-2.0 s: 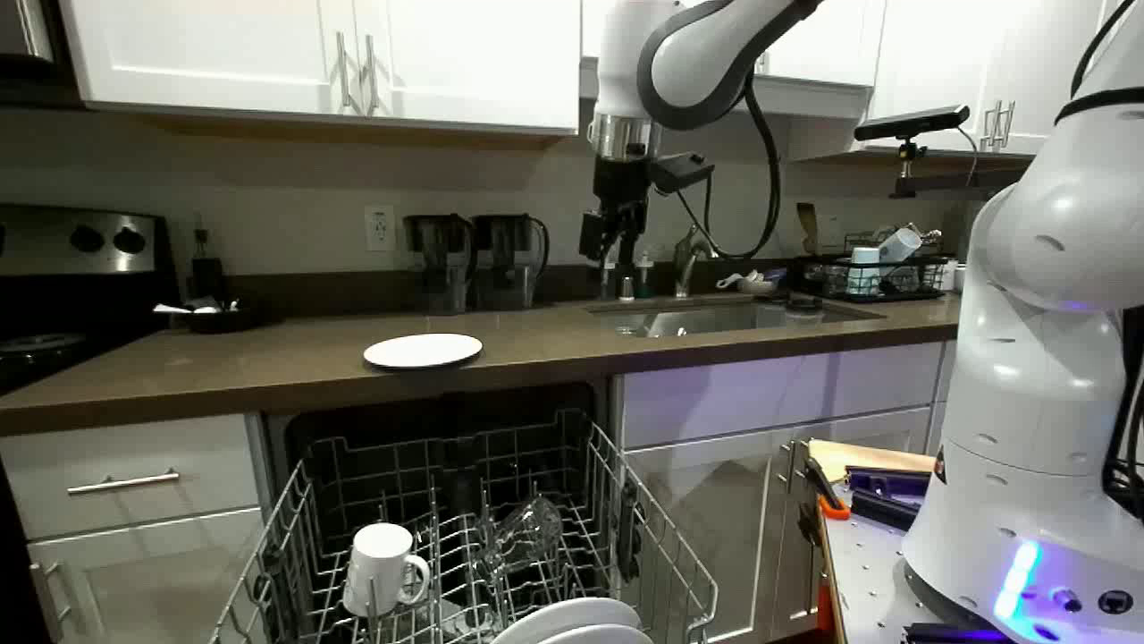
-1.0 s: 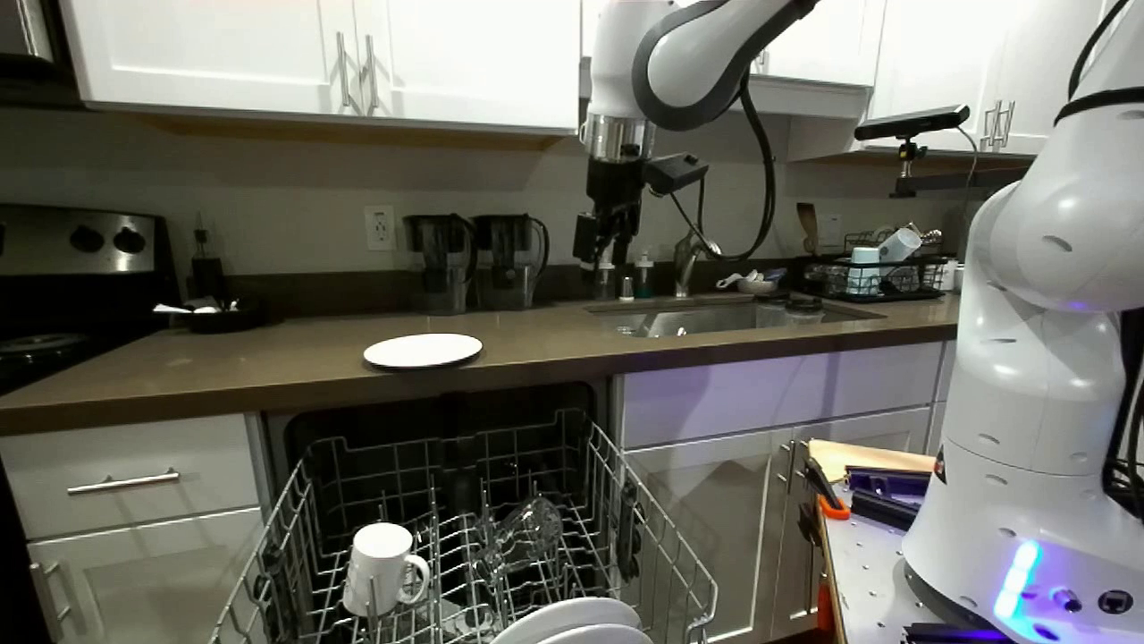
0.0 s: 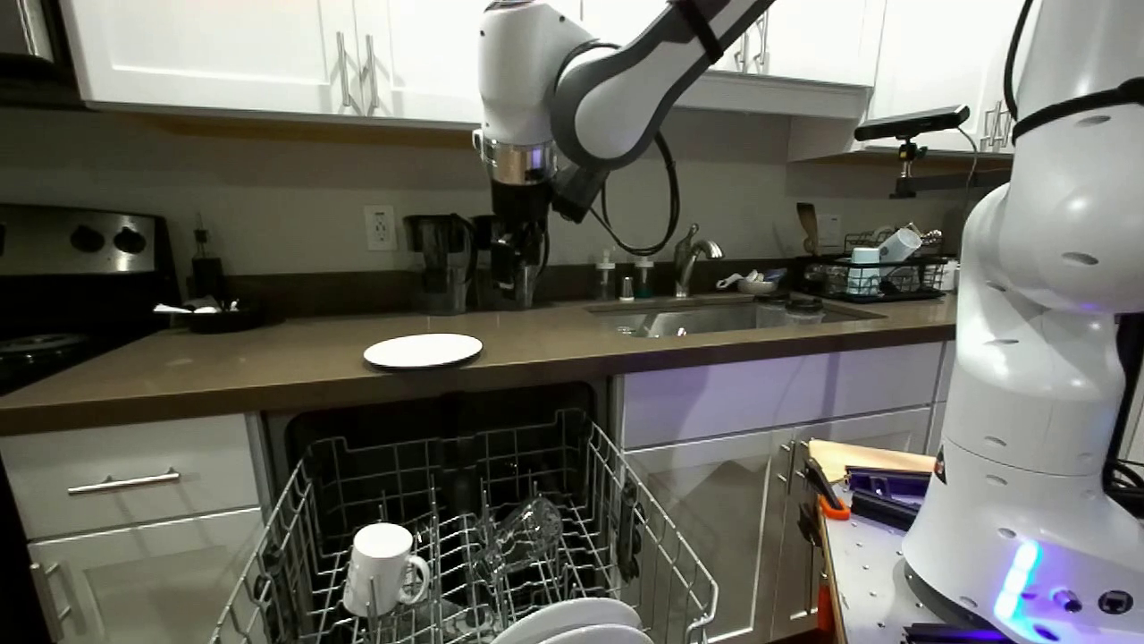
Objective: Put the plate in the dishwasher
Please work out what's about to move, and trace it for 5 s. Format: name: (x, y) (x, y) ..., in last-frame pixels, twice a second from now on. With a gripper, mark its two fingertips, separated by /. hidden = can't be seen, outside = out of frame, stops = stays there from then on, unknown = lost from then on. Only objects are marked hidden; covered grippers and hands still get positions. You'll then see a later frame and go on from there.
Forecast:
gripper: (533, 265)/(511, 297) (498, 270)/(476, 305) (498, 270)/(477, 305) (478, 294)/(457, 331) (448, 308)/(431, 350) (430, 321)/(419, 368) (420, 325)/(413, 373) (423, 331)/(418, 374) (423, 345)/(420, 377) (420, 362)/(419, 372) (420, 348)/(420, 355)

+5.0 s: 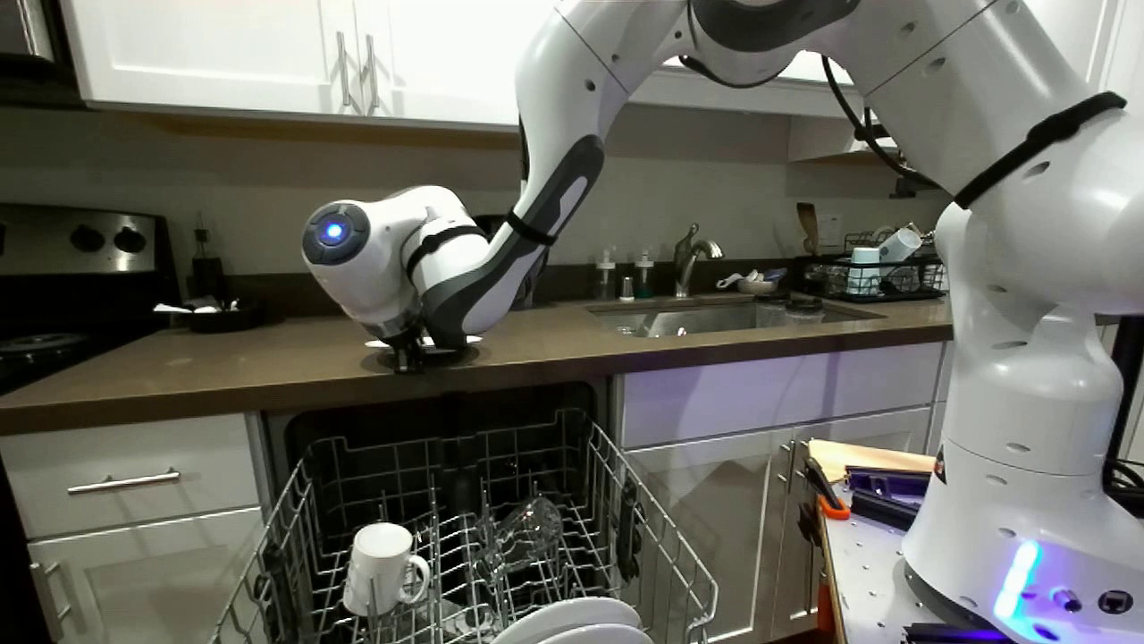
white plate: (424, 342) (428, 325) (441, 320) (466, 321) (500, 333) (512, 332) (522, 315) (527, 338) (532, 379) (535, 414) (551, 447)
gripper: (420, 348)/(420, 355) (425, 330)/(425, 336) (441, 324)/(441, 331) (468, 322)/(469, 329) (512, 332)/(513, 341) (528, 316)/(529, 324) (543, 287)/(545, 292) (547, 305)/(549, 309) (547, 344)/(549, 348) (549, 372)/(552, 375) (561, 401)/(564, 403)

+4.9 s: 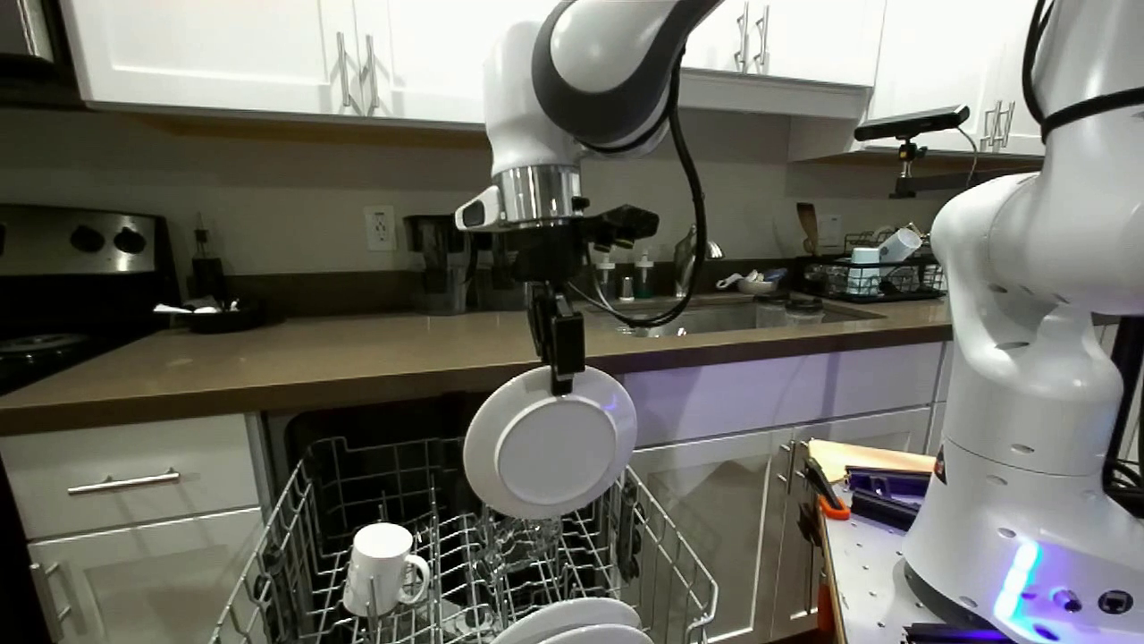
white plate: (549, 442) (564, 477) (573, 500) (582, 519) (573, 534) (558, 542) (554, 552) (550, 562) (545, 570) (553, 576) (563, 585)
gripper: (560, 397)/(562, 399) (571, 429)/(574, 432) (579, 453)/(582, 455) (588, 471)/(591, 474) (577, 489)/(580, 492) (562, 499)/(565, 503) (557, 510)/(560, 514) (554, 520)/(557, 525) (546, 529)/(548, 534) (553, 533)/(554, 539) (562, 545)/(564, 550)

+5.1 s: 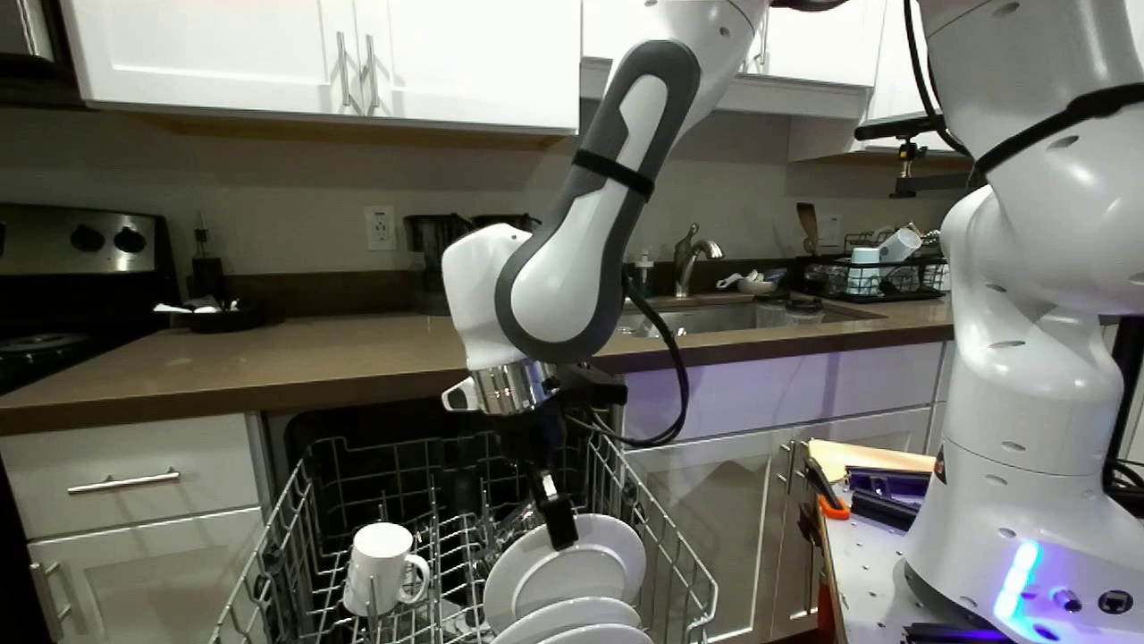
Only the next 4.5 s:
white plate: (565, 587) (564, 596) (562, 606) (557, 614) (543, 619) (546, 627) (550, 638) stops
gripper: (564, 547)/(566, 553) (570, 562)/(573, 567) (564, 571)/(566, 577) (559, 580)/(561, 586) (538, 587)/(540, 593) (537, 588)/(539, 594) (539, 575)/(548, 600) (517, 523)/(531, 561) (495, 454)/(509, 488) (492, 427)/(508, 460)

